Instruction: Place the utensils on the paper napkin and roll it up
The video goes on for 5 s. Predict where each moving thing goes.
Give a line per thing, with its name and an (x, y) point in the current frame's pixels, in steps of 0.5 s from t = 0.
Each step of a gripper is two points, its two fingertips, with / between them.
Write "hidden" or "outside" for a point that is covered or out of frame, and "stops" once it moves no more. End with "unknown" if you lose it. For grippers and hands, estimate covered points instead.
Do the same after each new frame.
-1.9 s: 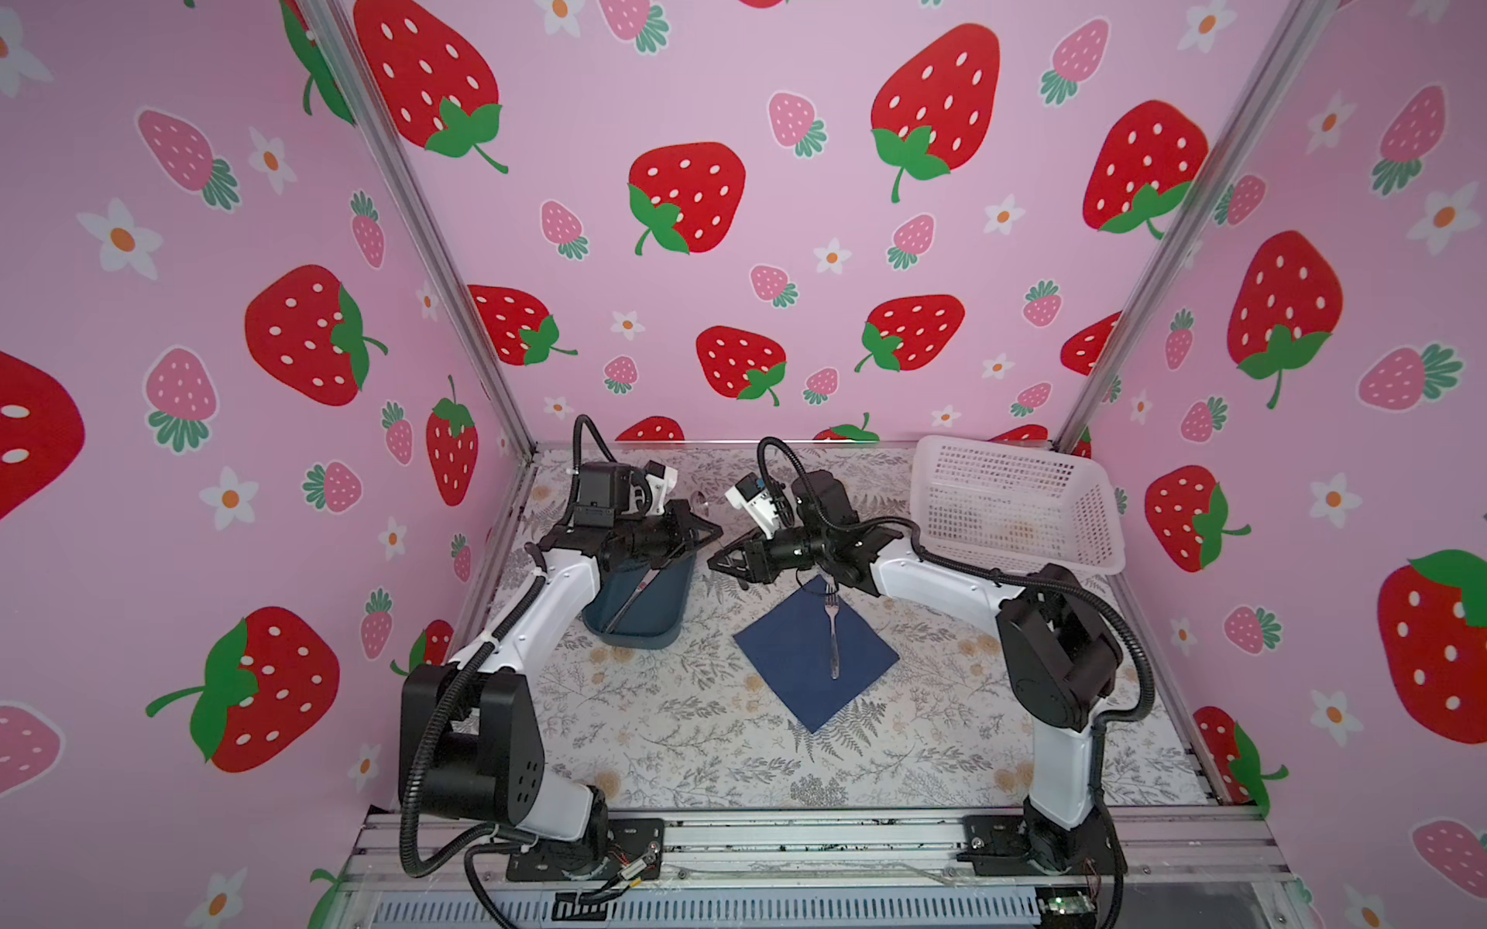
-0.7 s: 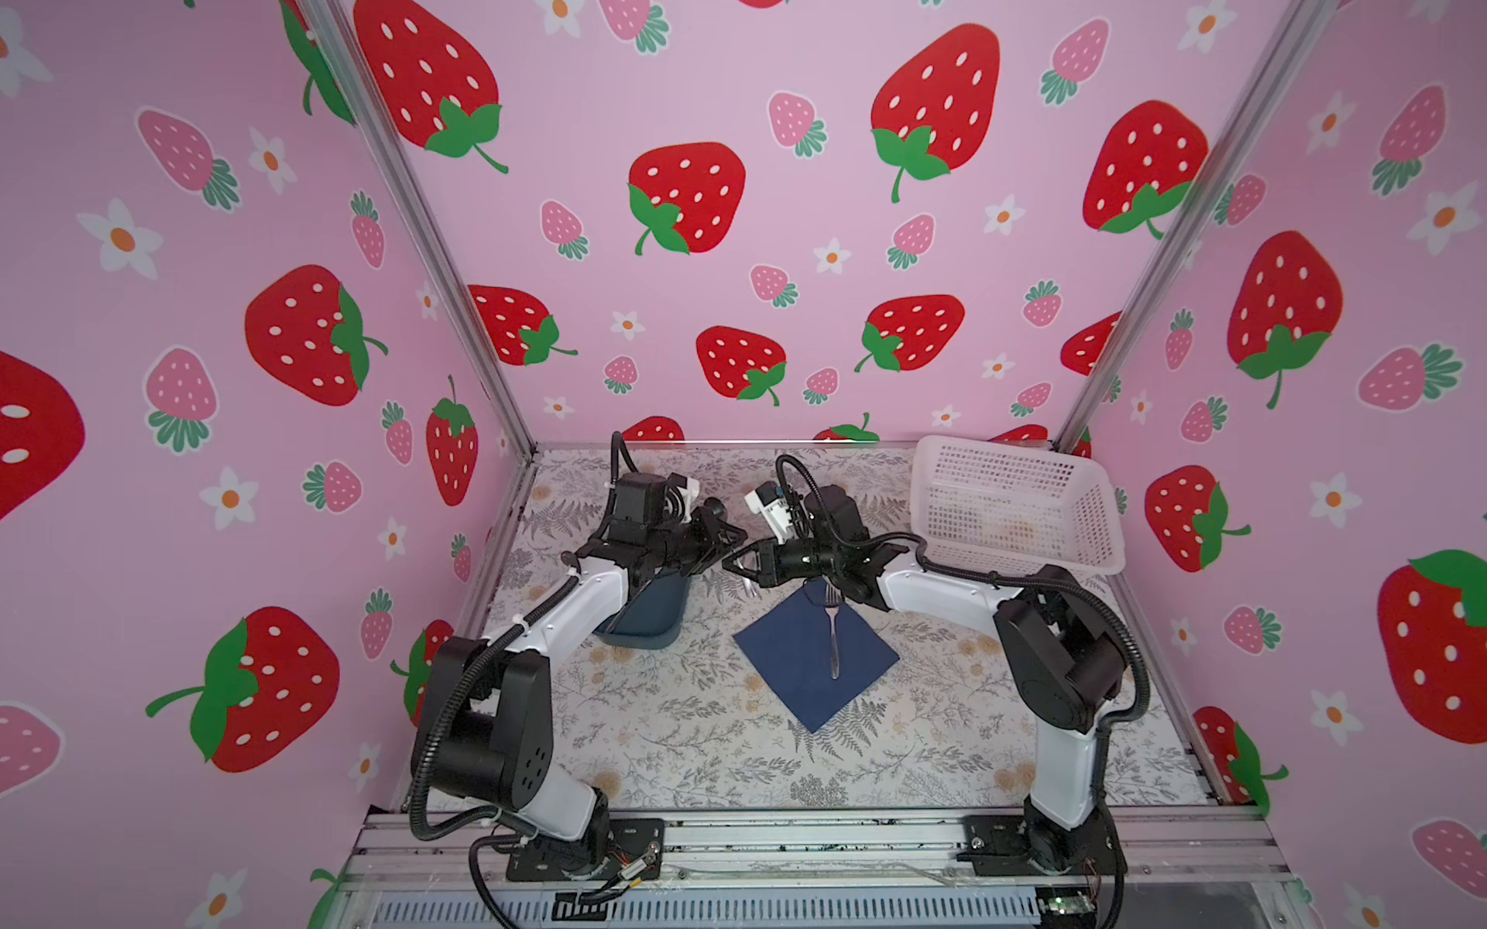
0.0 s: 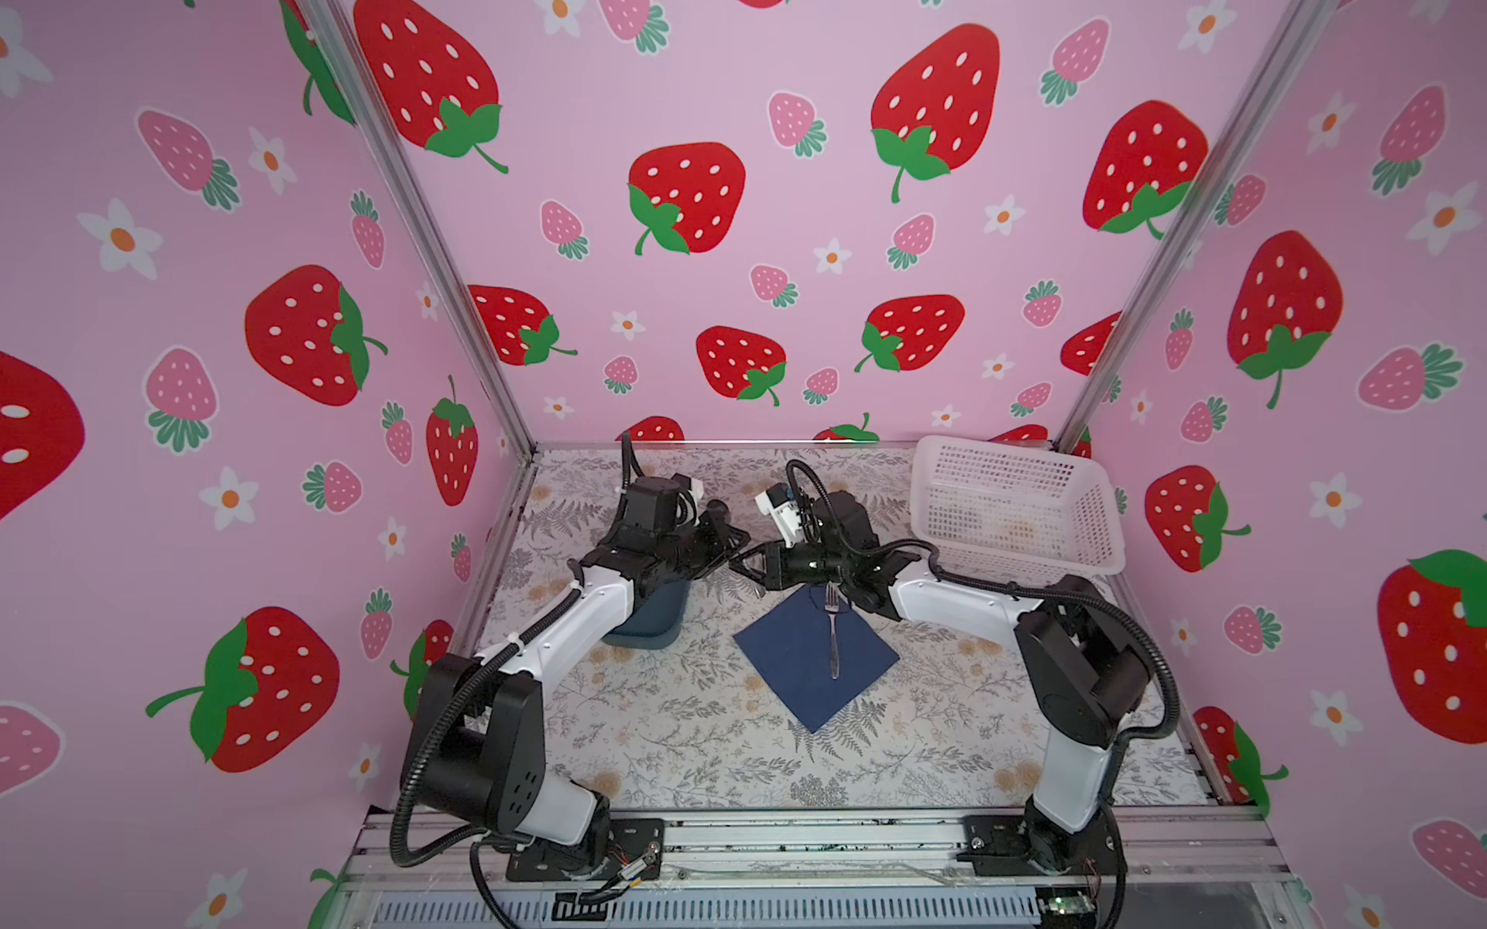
metal spoon: (739, 571) (757, 585) (811, 622) (818, 632) (815, 631) (815, 624) (806, 628) (805, 632) stops
robot's left gripper: (746, 537)/(747, 536) (762, 561)/(762, 560) (818, 610)/(818, 610) (823, 630)/(823, 630) (824, 625)/(824, 625) (828, 607)/(828, 607) (817, 617)/(817, 617) stops
robot's right gripper: (732, 563)/(734, 562) (812, 558)/(823, 559) (861, 580)/(875, 585) stops

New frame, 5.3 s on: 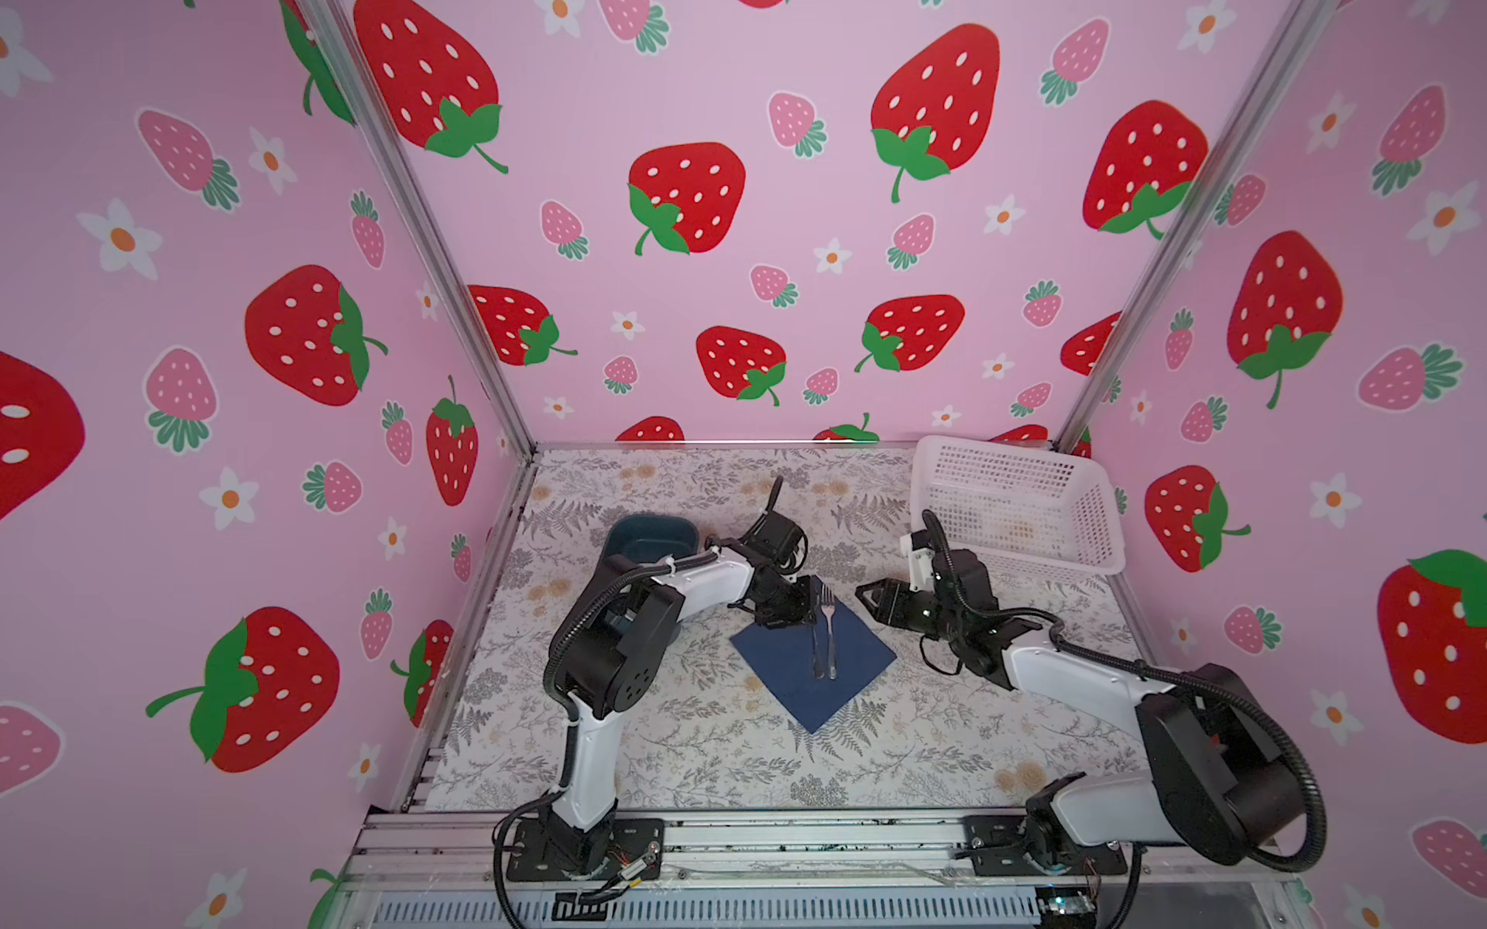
robot's left gripper: (810, 622)/(816, 621) (815, 617)/(819, 616) (813, 618)/(819, 617) (812, 616)/(816, 616) (812, 618)/(816, 617) (817, 621)/(820, 621) (819, 621)/(821, 621) (816, 620)/(820, 619) (806, 593)/(818, 590) (669, 557)/(689, 549) (627, 593)/(649, 584)
robot's right gripper: (857, 591)/(871, 596) (852, 594)/(866, 599) (847, 605)/(861, 611) (841, 614)/(855, 620) (839, 613)/(853, 618) (834, 614)/(848, 619) (833, 614)/(847, 619) (834, 613)/(848, 618) (835, 589)/(855, 595) (722, 589)/(746, 574) (699, 602)/(732, 578)

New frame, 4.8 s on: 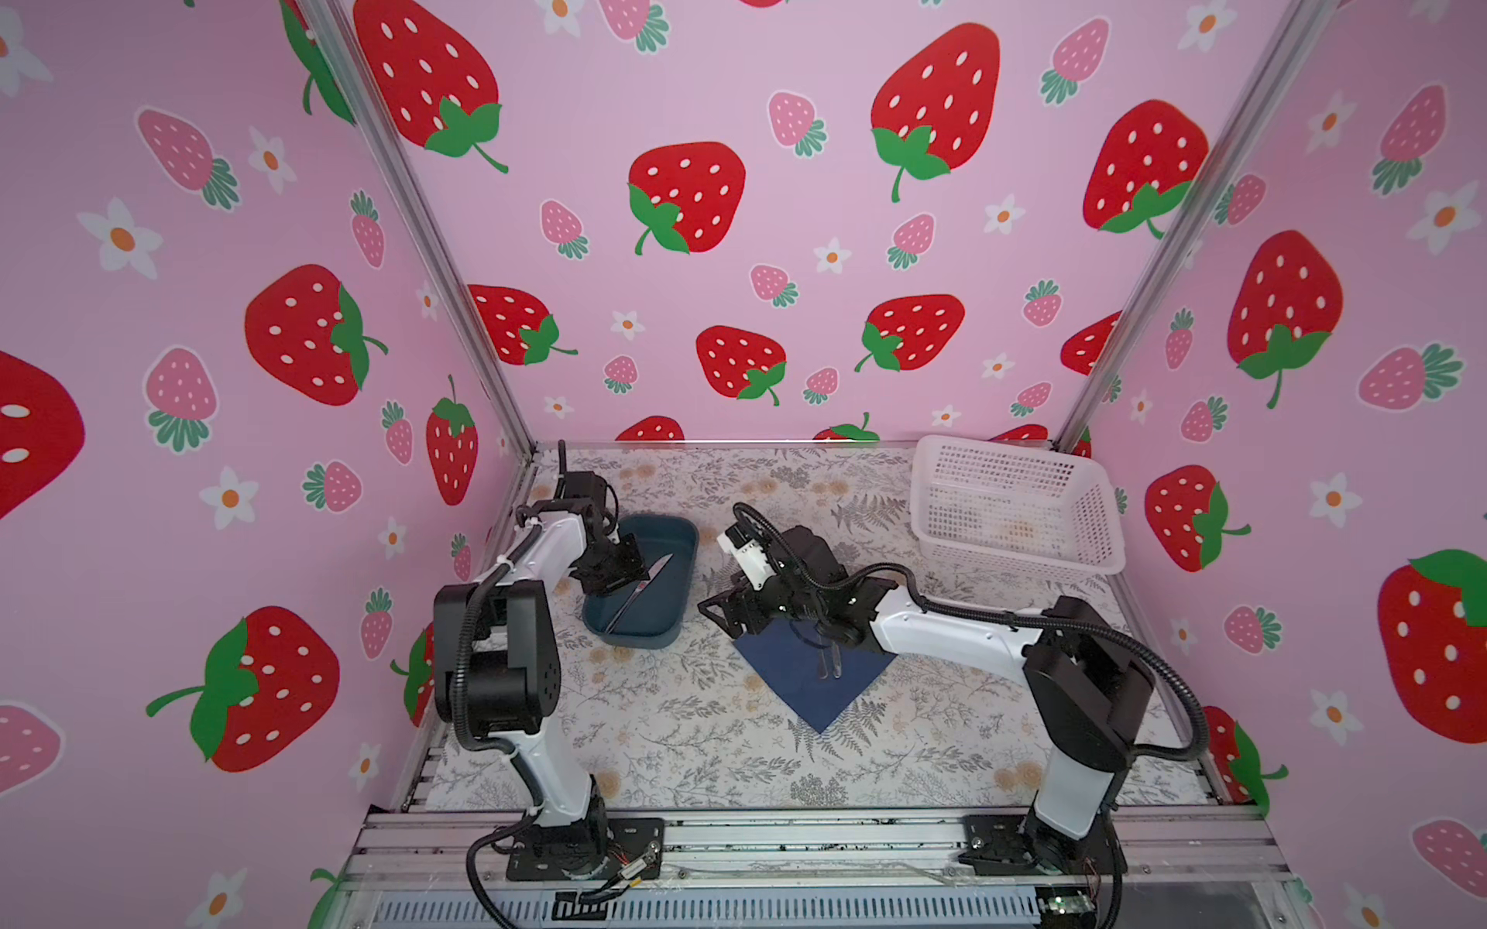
robot's right gripper: (700, 606)/(731, 583) (695, 603)/(734, 574) (696, 609)/(735, 582) (700, 604)/(739, 579) (716, 612)/(755, 588) stops

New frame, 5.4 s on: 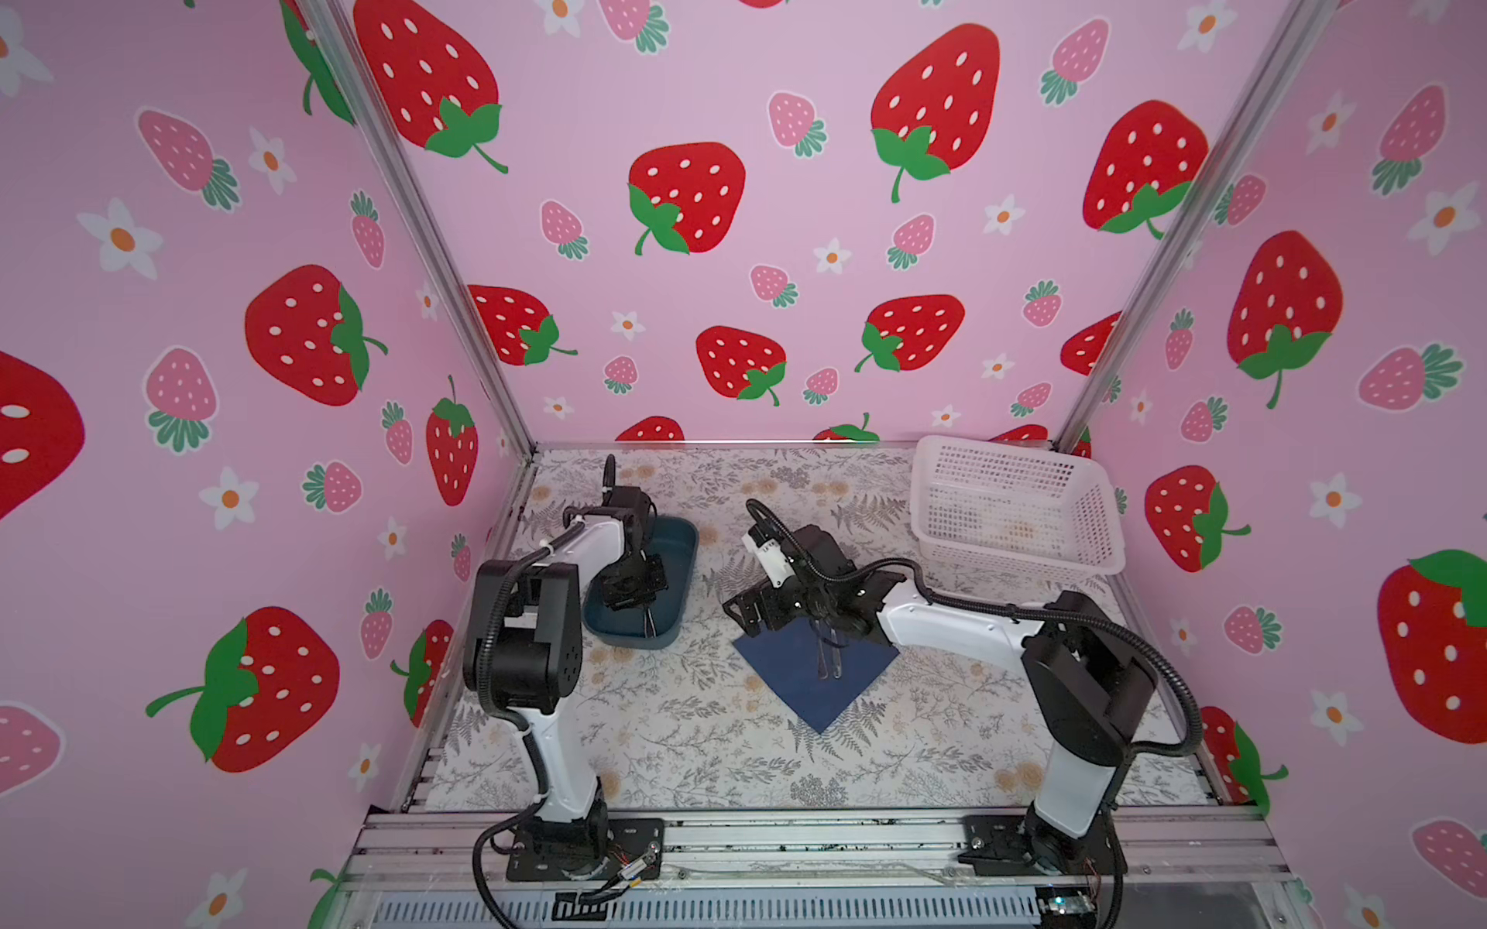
metal knife: (646, 599) (640, 597) (641, 591) (684, 588) (761, 612) (788, 632) (797, 641) stops
robot's left gripper: (645, 604)/(648, 603) (637, 599)/(641, 598) (637, 589)/(641, 588) (678, 579)/(682, 578) (760, 603)/(764, 602) (796, 637)/(800, 636) (796, 640)/(800, 640) (800, 642)/(806, 641) stops
robot's right gripper: (726, 605)/(767, 583) (728, 603)/(770, 581) (740, 596)/(784, 577) (768, 580)/(814, 570) (811, 593)/(856, 596) (830, 616)/(875, 621) stops

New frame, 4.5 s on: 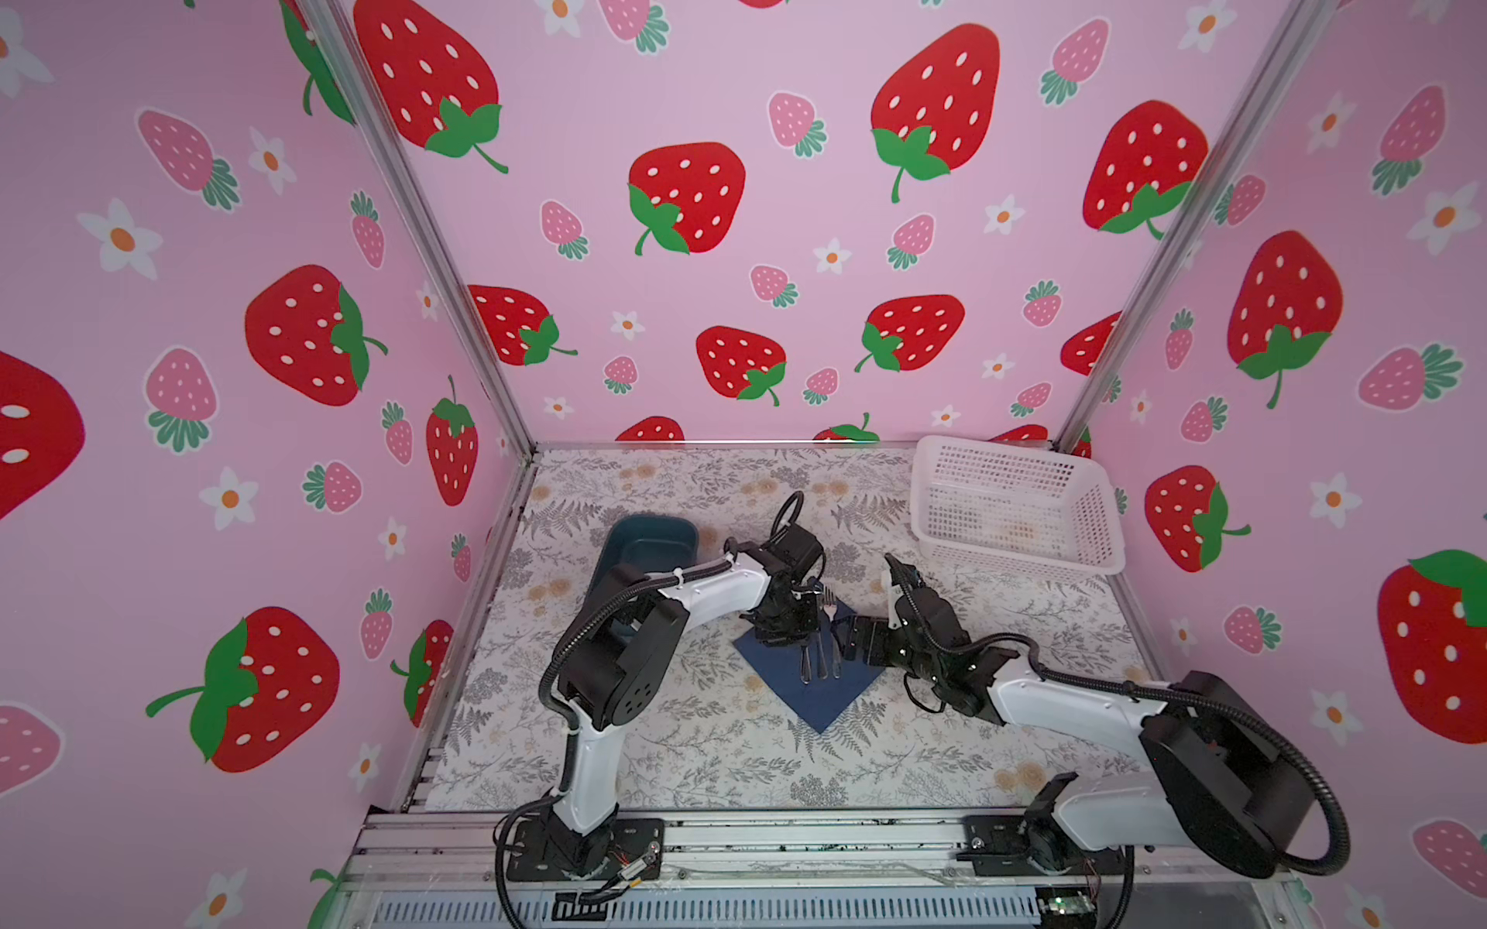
robot's left gripper: (804, 643)/(809, 642) (803, 640)/(812, 639) (779, 617)/(794, 616) (751, 610)/(771, 608) (721, 620)/(745, 617) (704, 638)/(732, 633) (717, 654)/(745, 650) (751, 668)/(777, 666) (783, 671)/(807, 670) (798, 662)/(816, 662) (808, 662)/(814, 662)
robot's right gripper: (834, 624)/(878, 631) (837, 621)/(881, 630) (864, 612)/(893, 629) (843, 643)/(865, 662) (817, 682)/(839, 703) (811, 713)/(830, 736) (803, 693)/(819, 714) (807, 652)/(822, 674) (817, 653)/(831, 676) (823, 656)/(838, 679) (829, 655)/(843, 678)

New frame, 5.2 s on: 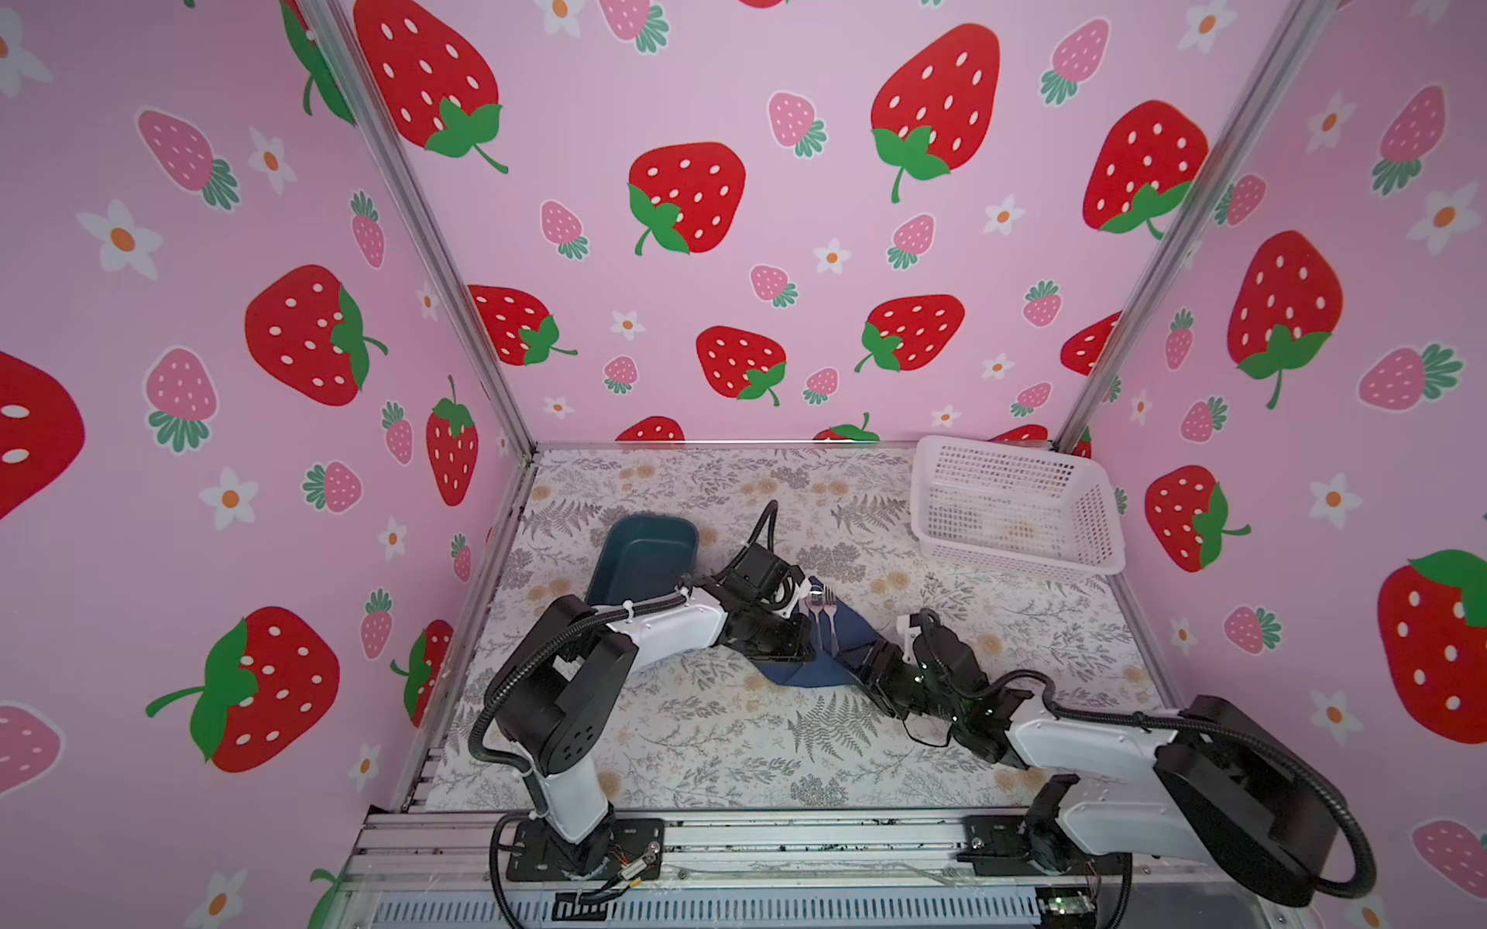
robot's left gripper: (813, 656)/(815, 656) (812, 654)/(813, 654) (811, 653)/(812, 653) (808, 652)/(810, 652) (788, 652)/(809, 654) (781, 681)/(795, 682) (774, 684)/(781, 685) (776, 655)/(787, 657) (812, 663)/(821, 664) stops

